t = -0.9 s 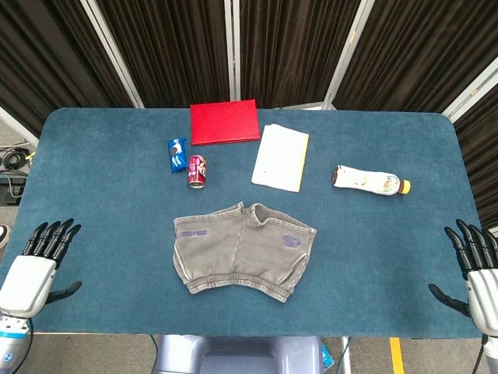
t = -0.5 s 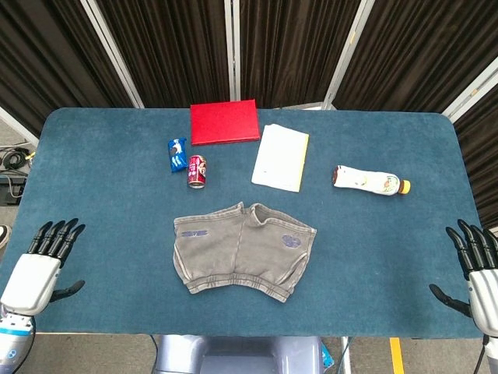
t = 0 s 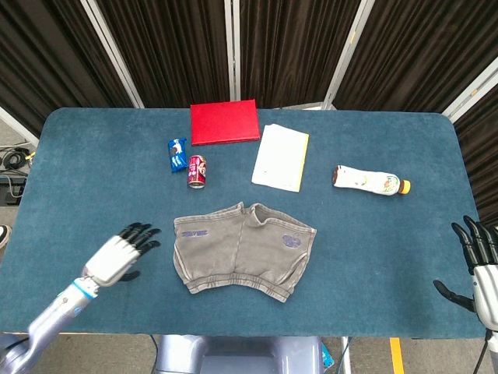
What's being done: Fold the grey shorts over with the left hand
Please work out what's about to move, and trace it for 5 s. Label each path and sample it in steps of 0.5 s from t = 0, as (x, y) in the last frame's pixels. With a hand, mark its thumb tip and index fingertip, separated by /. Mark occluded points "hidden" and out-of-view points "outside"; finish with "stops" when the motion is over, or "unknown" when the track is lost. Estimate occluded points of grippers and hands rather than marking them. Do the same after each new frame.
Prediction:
grey shorts: (244, 249) (244, 249) (244, 249) (244, 249) (227, 255) (188, 261) (165, 260) (186, 264) stops
left robot hand: (139, 273)/(160, 244) (164, 277)/(185, 253) (181, 277)/(201, 258) (183, 270)/(194, 259) (165, 268)/(173, 261) (126, 267)/(133, 262) (111, 260)/(120, 254) (184, 276)/(189, 283) (194, 291)/(198, 300) (196, 299)/(222, 294) (189, 283)/(219, 265)
right robot hand: (434, 281)/(453, 224) (436, 281)/(456, 223) (438, 281)/(460, 223) (439, 281)/(461, 223) (439, 282)/(462, 223) (437, 283)/(459, 225) (436, 284)/(458, 225) (444, 282)/(471, 223) stops

